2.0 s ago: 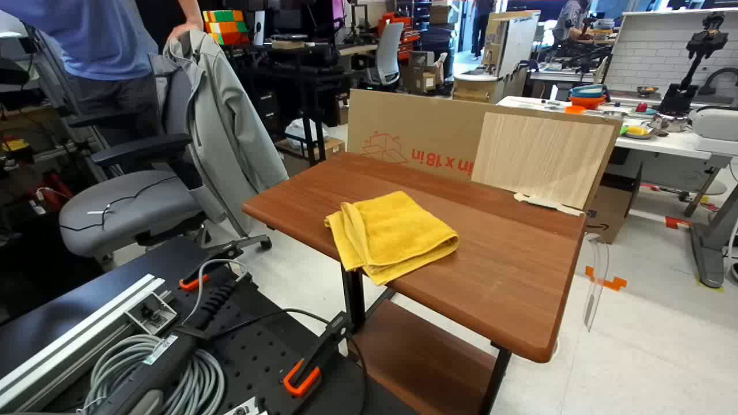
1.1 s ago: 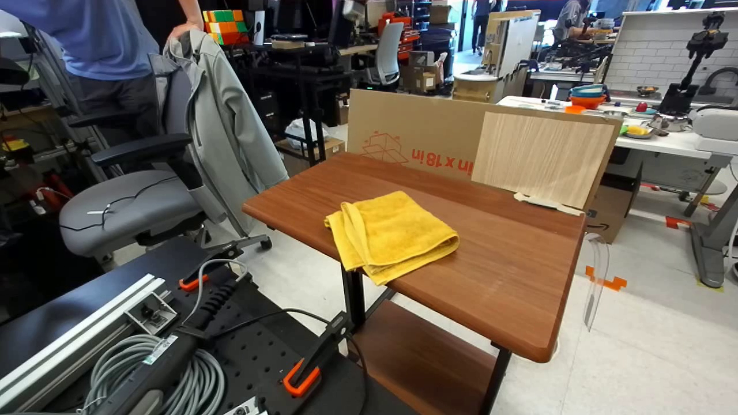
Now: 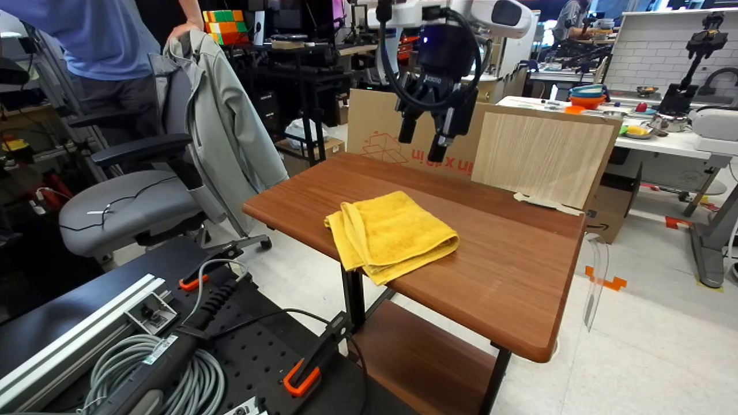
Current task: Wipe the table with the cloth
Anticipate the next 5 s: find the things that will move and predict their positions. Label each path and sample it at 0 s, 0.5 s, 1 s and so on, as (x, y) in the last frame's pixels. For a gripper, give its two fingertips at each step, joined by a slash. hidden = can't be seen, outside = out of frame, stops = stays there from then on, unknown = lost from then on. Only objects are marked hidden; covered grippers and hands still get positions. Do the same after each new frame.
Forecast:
yellow folded cloth: (391, 235) (391, 235) (383, 231) (392, 220) (399, 214) (398, 214) (402, 215) (448, 229) (519, 253) (497, 236) (476, 219)
gripper: (435, 163)/(406, 146) (386, 250)/(365, 233) (373, 265)/(349, 240) (395, 248)/(370, 221) (398, 244)/(373, 218) (400, 213)/(374, 189) (399, 236)/(377, 211) (443, 244)/(420, 217) (528, 285)/(503, 245) (510, 270)/(489, 235) (455, 233)/(442, 210)

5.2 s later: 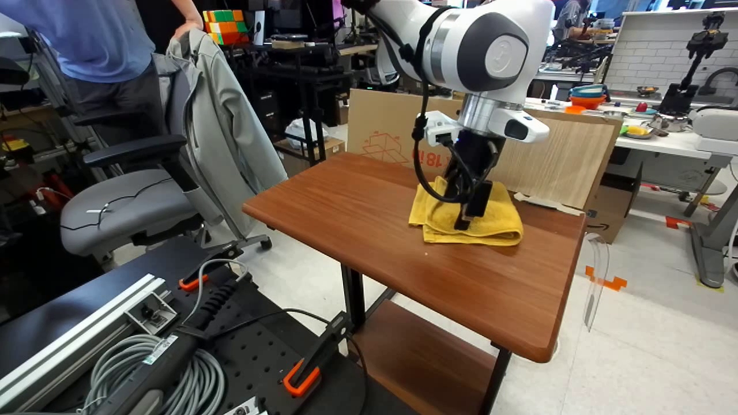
yellow folded cloth: (467, 212) (499, 244) (491, 260) (414, 239) (376, 209) (373, 199) (360, 202) (347, 205) (349, 205) (359, 204) (367, 203)
gripper: (460, 231)/(448, 209) (521, 263)/(507, 236) (495, 290)/(468, 264) (411, 259)/(384, 243) (373, 219)/(354, 203) (385, 195)/(374, 180) (363, 205)/(352, 191) (346, 221)/(332, 205) (314, 230)/(297, 214) (350, 219)/(333, 201) (373, 178)/(350, 160)

